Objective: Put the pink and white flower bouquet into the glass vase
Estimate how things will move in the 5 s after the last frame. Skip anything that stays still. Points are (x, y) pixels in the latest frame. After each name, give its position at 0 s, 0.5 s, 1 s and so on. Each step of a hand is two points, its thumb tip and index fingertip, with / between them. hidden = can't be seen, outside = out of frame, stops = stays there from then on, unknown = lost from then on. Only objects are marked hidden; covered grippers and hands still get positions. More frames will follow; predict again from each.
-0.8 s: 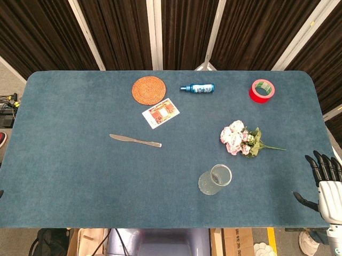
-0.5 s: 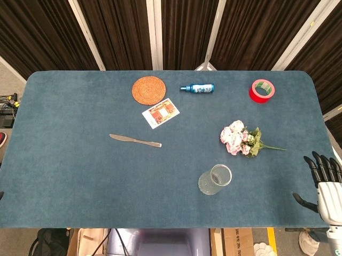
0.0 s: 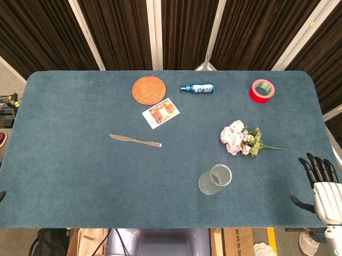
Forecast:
pink and white flower bouquet: (242, 140) (242, 140) (242, 140) (242, 140) (242, 139) (241, 138) (242, 125) (256, 108) (282, 122) (270, 134) (257, 142)
right five-fingered robot hand: (291, 196)/(299, 158) (278, 184)/(283, 147) (264, 170)/(266, 134) (249, 157)/(250, 126) (241, 153)/(242, 127) (238, 149)/(240, 127) (243, 136)/(245, 117) (262, 125)/(265, 107) (281, 142)/(288, 126) (270, 152)/(276, 134) (257, 158)/(263, 139)

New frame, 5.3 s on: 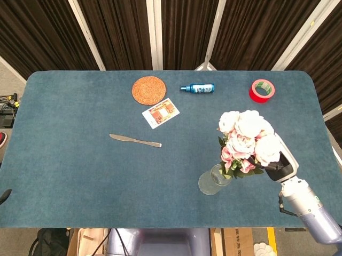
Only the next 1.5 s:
pink and white flower bouquet: (248, 144) (240, 148) (231, 157) (225, 162)
right five-fingered robot hand: (248, 158)/(254, 140) (240, 160)/(246, 143) (231, 169)/(238, 151) (234, 182)/(239, 148)

